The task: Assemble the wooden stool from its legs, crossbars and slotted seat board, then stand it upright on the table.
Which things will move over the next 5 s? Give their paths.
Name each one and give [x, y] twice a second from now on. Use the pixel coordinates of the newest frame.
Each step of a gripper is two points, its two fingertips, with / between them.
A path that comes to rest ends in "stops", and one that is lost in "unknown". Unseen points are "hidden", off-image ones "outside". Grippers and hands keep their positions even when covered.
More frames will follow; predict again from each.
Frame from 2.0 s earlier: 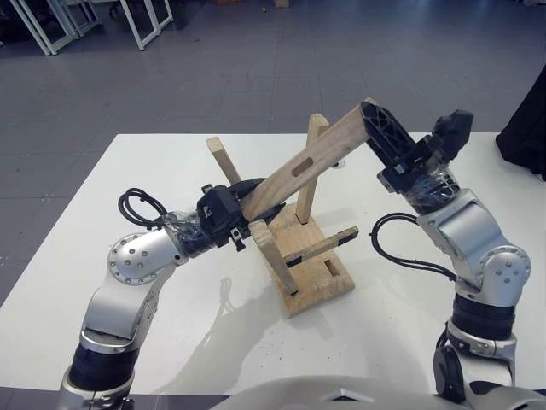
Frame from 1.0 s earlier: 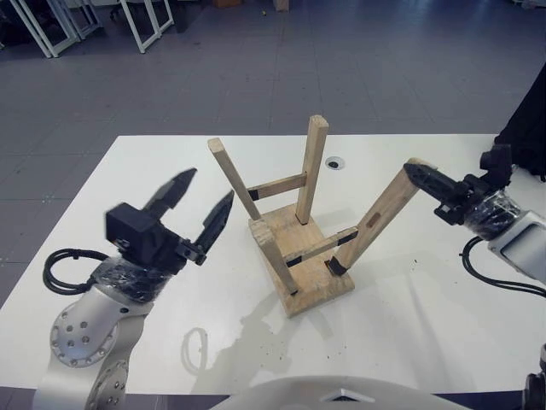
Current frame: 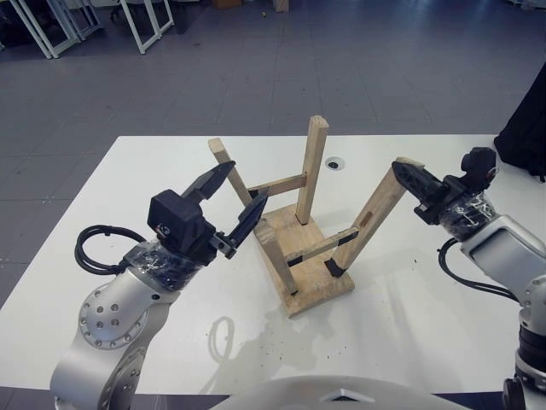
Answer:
left gripper: [235, 161]/[269, 189] [221, 153]/[257, 178] [221, 154]/[256, 179] [226, 150]/[260, 176] [230, 147]/[263, 173] [235, 143]/[267, 171] [243, 142]/[275, 170] [251, 140]/[283, 168] [257, 138]/[289, 167] [255, 132]/[288, 161] [255, 126]/[288, 156]
right gripper: [392, 162]/[405, 164] [392, 163]/[405, 164] [392, 164]/[404, 165] [390, 167]/[406, 168] [389, 170]/[407, 172] [387, 173]/[408, 175] [382, 172]/[406, 171] [378, 170]/[404, 167] [375, 156]/[406, 147] [356, 167]/[363, 179] [339, 186]/[322, 218]

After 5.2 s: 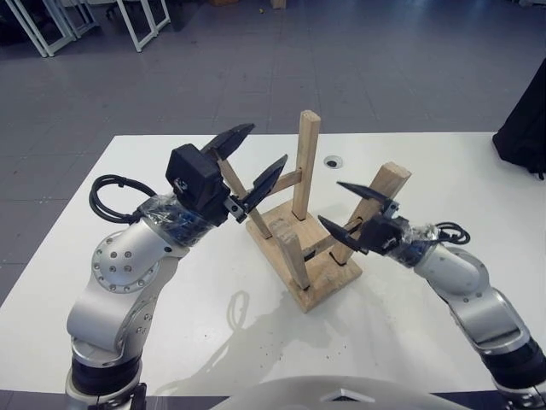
wooden stool body: [294, 226] [294, 227] [292, 225] [290, 223] [291, 221] [291, 219] stops
left gripper: [255, 125]/[288, 155] [288, 179]/[314, 217] [298, 190]/[321, 220] [302, 189]/[324, 219] [304, 199]/[324, 228] [305, 206]/[324, 234] [304, 207]/[323, 236] [301, 210]/[319, 238] [296, 216]/[314, 243] [291, 212]/[309, 241] [280, 195]/[297, 224]
right gripper: [337, 182]/[318, 215] [358, 140]/[394, 114] [342, 167]/[372, 146] [337, 165]/[366, 143] [347, 150]/[374, 128] [368, 62]/[399, 46] [340, 110]/[364, 98] [355, 114]/[378, 108] [404, 183]/[422, 182] [338, 280]/[351, 258] [300, 277]/[317, 256]

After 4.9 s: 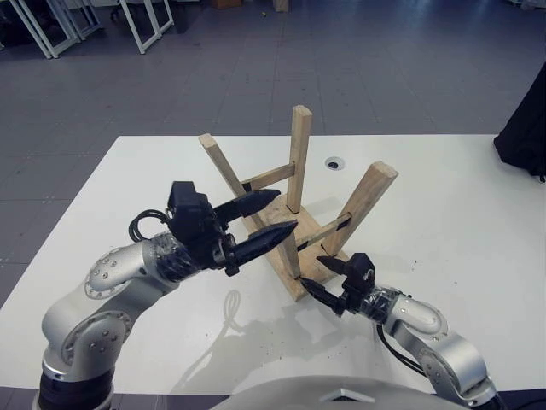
wooden leg with slot: [357, 209] [356, 206] [342, 196] [331, 186] [334, 186] [342, 209] hidden hidden hidden hidden hidden
wooden stool body: [288, 217] [288, 218] [279, 220] [271, 218] [275, 217] [293, 232] [303, 250] [301, 258] stops
left gripper: [281, 192]/[298, 222] [278, 206]/[293, 232] [297, 211]/[311, 236] [307, 207]/[323, 232] [297, 212]/[314, 234] [291, 210]/[311, 234] [288, 213]/[309, 238] [285, 239]/[304, 265] [229, 255]/[243, 283] [210, 262]/[220, 290] [238, 274]/[244, 299]
right gripper: [299, 278]/[317, 257] [303, 275]/[318, 253] [300, 274]/[318, 252] [295, 267]/[312, 248] [303, 262]/[312, 251] [332, 254]/[340, 252] [346, 260]/[354, 265] [349, 263]/[354, 269] [373, 282]/[379, 272] [371, 309]/[379, 283] [345, 326]/[354, 290]

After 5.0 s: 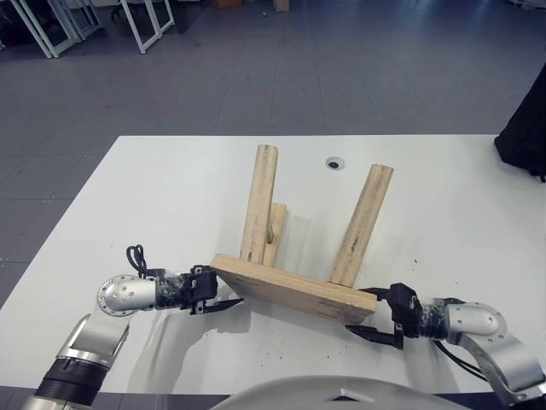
wooden leg with slot: hidden [349, 254] [353, 255] hidden hidden hidden hidden [345, 214] [347, 225] [350, 234] [353, 233]
wooden stool body: [303, 256] [310, 259] [317, 261] [316, 236] [315, 211] [316, 185] [304, 173] [297, 171] [297, 185] [299, 196] [303, 194]
left gripper: [238, 274]/[244, 299] [247, 281]/[255, 307] [259, 284]/[265, 305] [252, 249]/[262, 259] [246, 214]/[258, 214] [241, 175]/[254, 167] [204, 138]/[212, 128] [186, 118]/[191, 106] [193, 123]/[199, 111] [200, 126]/[208, 114] [192, 106]/[205, 96]
right gripper: [345, 326]/[354, 290] [349, 319]/[359, 286] [362, 319]/[368, 296] [380, 260]/[383, 250] [398, 200]/[399, 205] [413, 154]/[412, 169] [395, 147]/[395, 164] [382, 146]/[382, 162] [374, 151]/[377, 166] [369, 155]/[373, 169] [392, 138]/[391, 157]

